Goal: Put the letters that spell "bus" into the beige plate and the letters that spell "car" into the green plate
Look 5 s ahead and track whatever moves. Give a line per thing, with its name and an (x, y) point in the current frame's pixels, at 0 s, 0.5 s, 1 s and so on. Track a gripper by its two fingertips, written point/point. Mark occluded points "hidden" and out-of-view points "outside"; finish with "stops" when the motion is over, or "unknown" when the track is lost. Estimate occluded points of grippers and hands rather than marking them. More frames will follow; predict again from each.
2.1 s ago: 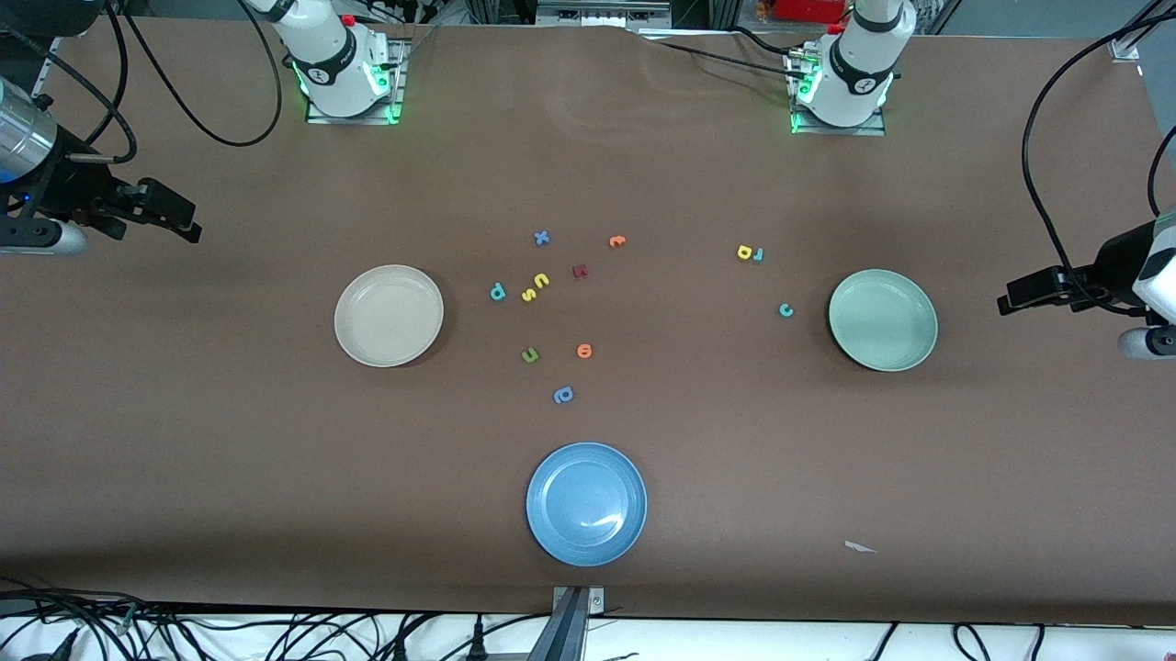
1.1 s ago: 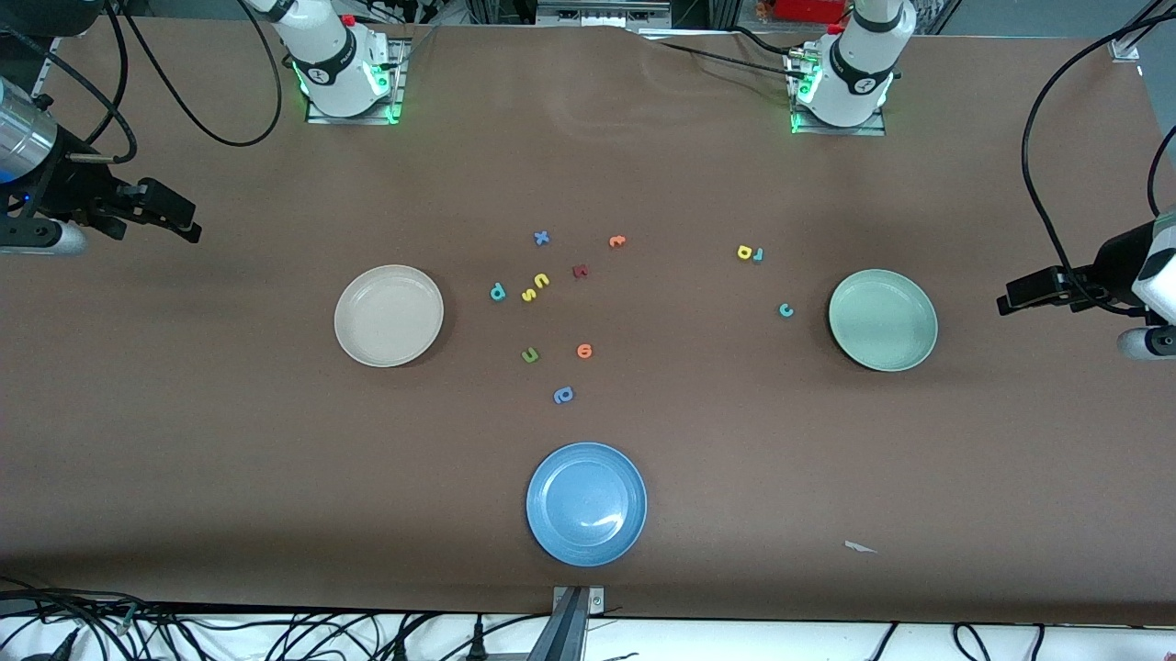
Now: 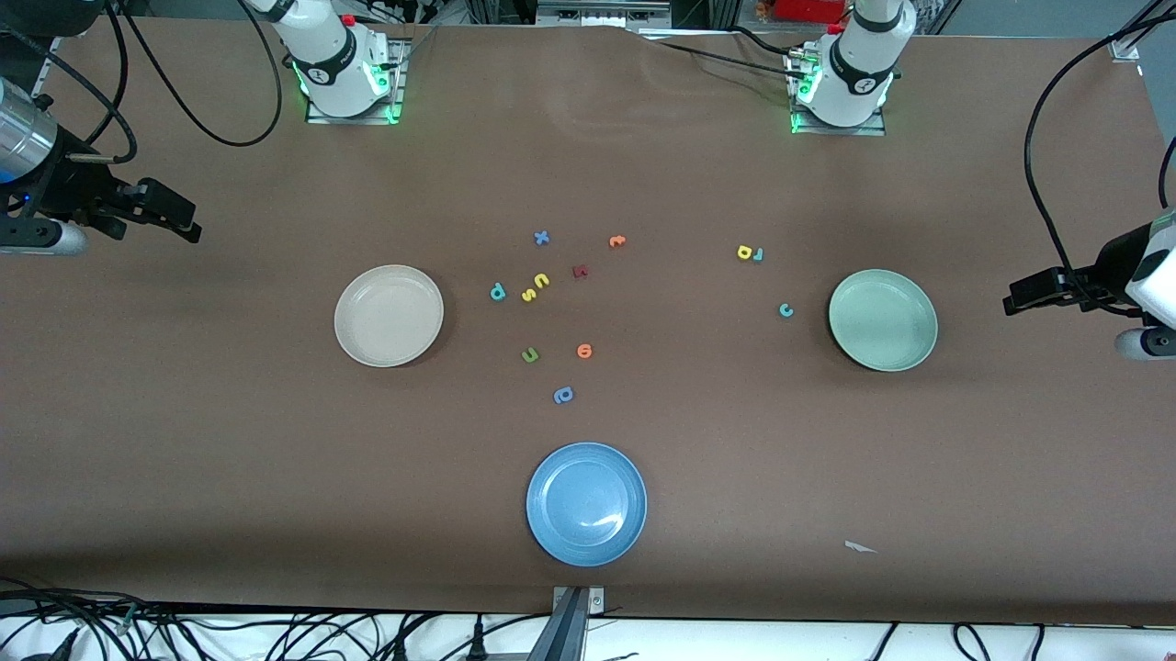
robot's left gripper: (1007, 306)/(1075, 303) (999, 308)/(1066, 305) (912, 319)/(971, 315) (839, 329)/(890, 318) (795, 324)/(840, 314) (781, 326)/(822, 316) (773, 314)/(812, 305) (771, 317)/(810, 307) (769, 318)/(804, 309) (768, 315)/(799, 306) (773, 312)/(794, 307)
robot's right gripper: (126, 234)/(195, 237) (126, 234)/(196, 237) (127, 234)/(196, 237) (187, 240)/(254, 241) (320, 265)/(380, 264) (411, 268)/(464, 260) (449, 273)/(489, 266) (473, 283)/(502, 277) (483, 292)/(509, 287) stops

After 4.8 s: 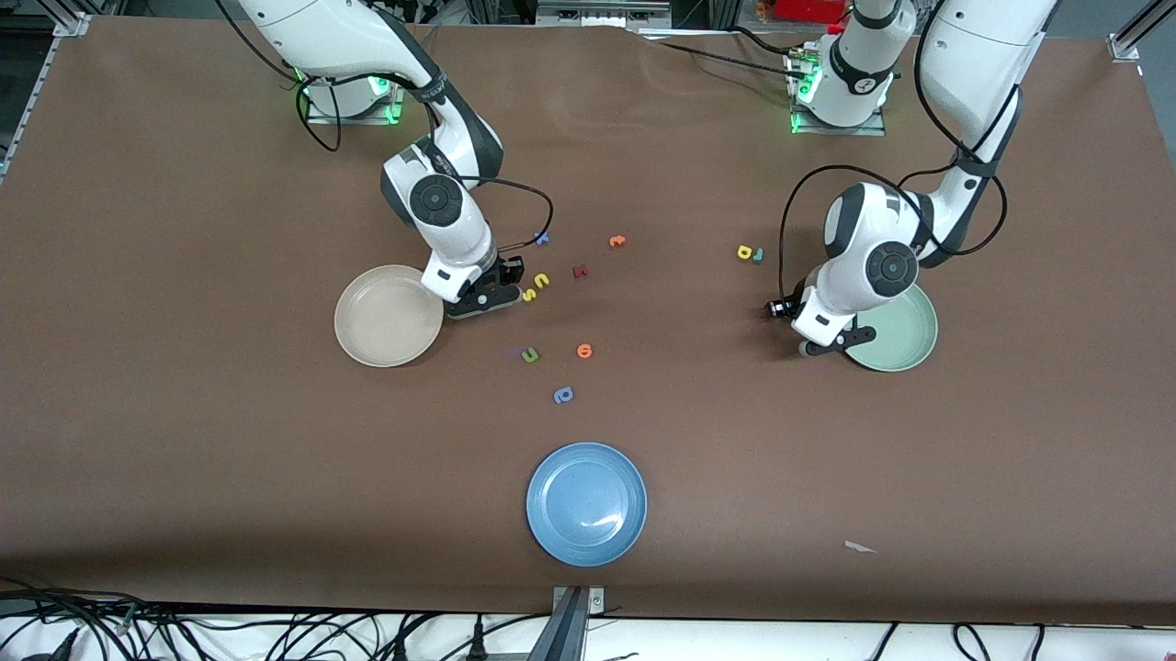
robot's left gripper: (771, 313)/(795, 307) (777, 311)/(789, 308) (779, 321)/(790, 317) (832, 319)/(845, 316) (890, 315)/(903, 312) (884, 309)/(899, 306) (866, 320)/(911, 313) (796, 301)/(843, 289) (745, 279)/(785, 266) (726, 272)/(760, 253) (726, 266)/(756, 245)
robot's right gripper: (485, 295)/(505, 290) (489, 295)/(502, 291) (474, 302)/(488, 299) (396, 308)/(411, 305) (384, 303)/(409, 297) (400, 296)/(451, 295) (481, 273)/(519, 294) (505, 285)/(520, 306) (517, 283)/(532, 304) stops

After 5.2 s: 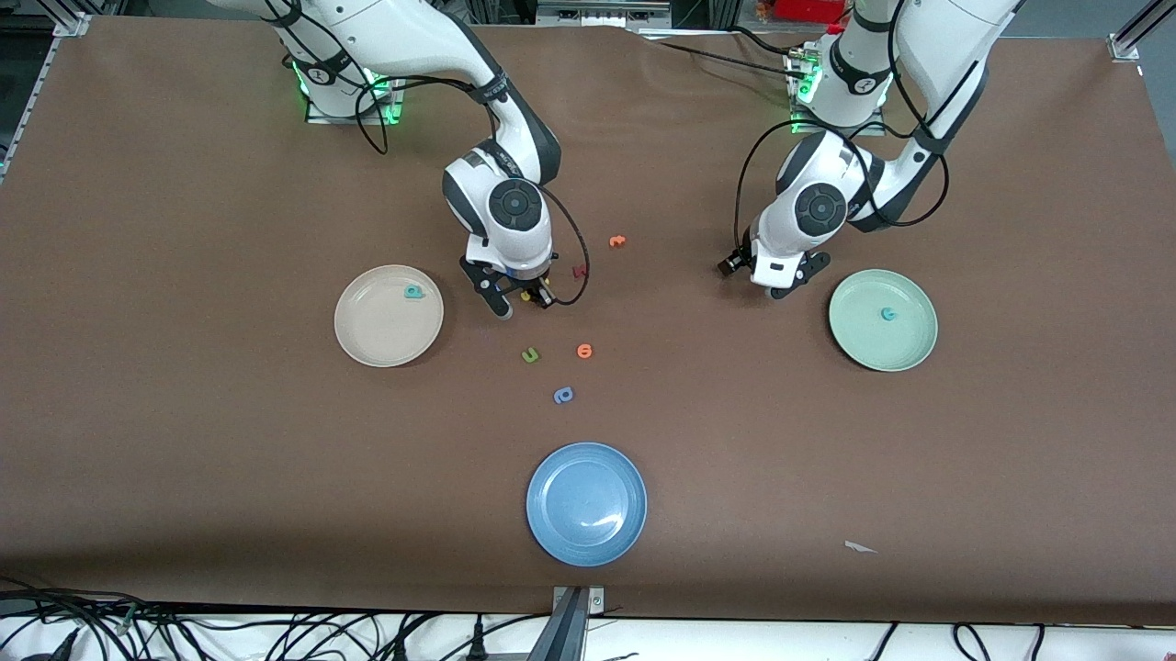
yellow letter s: (527, 296) (515, 304) hidden hidden hidden (402, 323) stops
robot's left gripper: (725, 266)/(754, 245) (728, 266)/(751, 246) (729, 264)/(751, 246) (732, 259)/(751, 241) (723, 258)/(742, 240) (725, 257)/(744, 239) (731, 258)/(749, 241) (734, 254)/(743, 246) (732, 262)/(741, 254) (752, 284)/(762, 276) (854, 301)/(865, 293)
robot's right gripper: (527, 289)/(534, 298) (517, 299)/(523, 307) (462, 304)/(470, 313) (416, 307)/(425, 314) (388, 308)/(406, 324) (451, 285)/(479, 313) (512, 269)/(537, 296) (527, 274)/(544, 297) (535, 274)/(549, 295) stops

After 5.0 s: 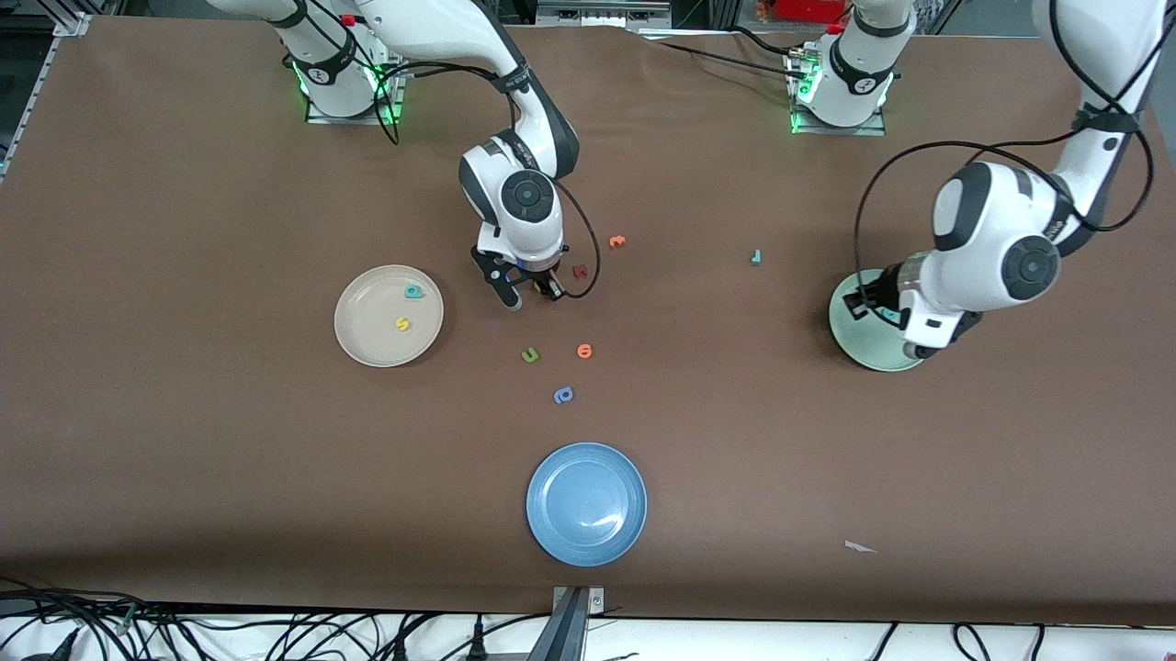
robot's left gripper: (849, 300)/(860, 293) (873, 310)/(885, 304) (864, 323)/(886, 311) (807, 324)/(848, 302) (745, 291)/(782, 268) (741, 270)/(776, 250) (739, 264)/(767, 249) (741, 265)/(766, 251) (743, 265)/(762, 254) stops
robot's right gripper: (536, 280)/(543, 291) (481, 291)/(490, 301) (386, 295)/(398, 303) (357, 296)/(370, 305) (344, 290)/(386, 315) (310, 294)/(364, 316) (216, 281)/(283, 291) (148, 250)/(220, 257) (97, 257)/(166, 262) (73, 219)/(150, 224) (76, 210)/(145, 216)

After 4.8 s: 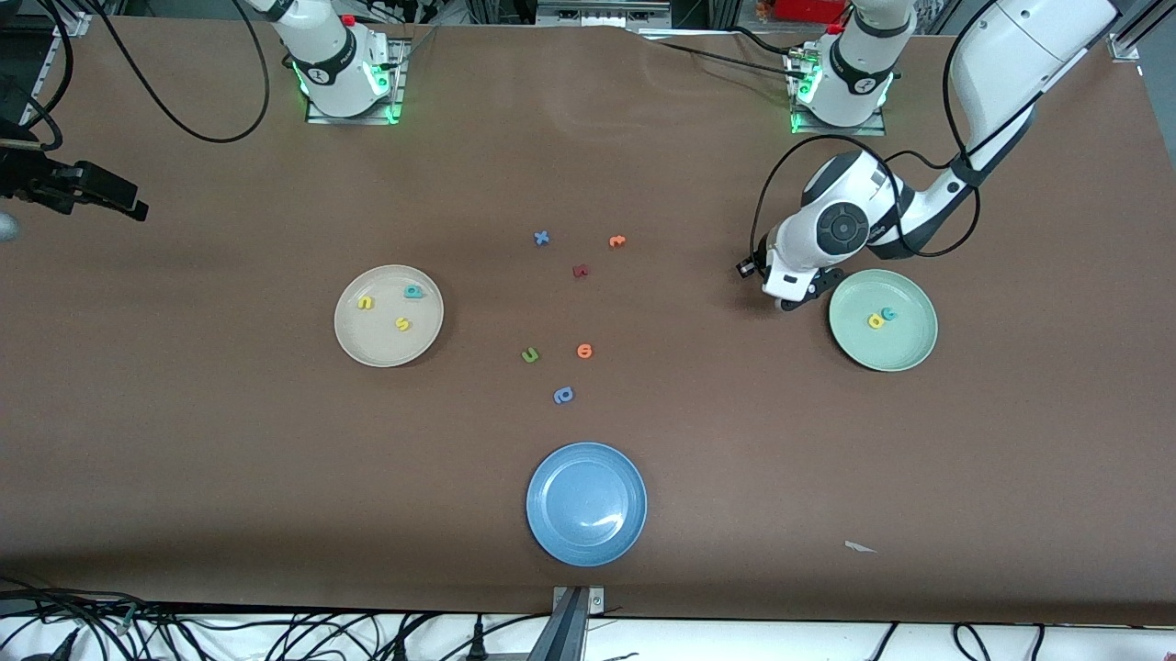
robot's left gripper: (748, 264)/(757, 258) (749, 264)/(756, 259) (750, 264)/(757, 260) (766, 277)/(772, 274) (754, 269)/(771, 259) (743, 259)/(759, 249) (742, 259)/(755, 251) (749, 260)/(758, 255) (759, 275)/(765, 270) (866, 308)/(874, 303) (891, 317)/(906, 310)
robot's right gripper: (76, 209)/(144, 215) (90, 212)/(159, 216) (101, 213)/(173, 215) (101, 213)/(173, 215) (101, 213)/(173, 215) (101, 213)/(173, 215) (101, 213)/(173, 215) (101, 213)/(173, 215) (98, 226)/(170, 228) (92, 223)/(165, 225) (80, 221)/(155, 224)

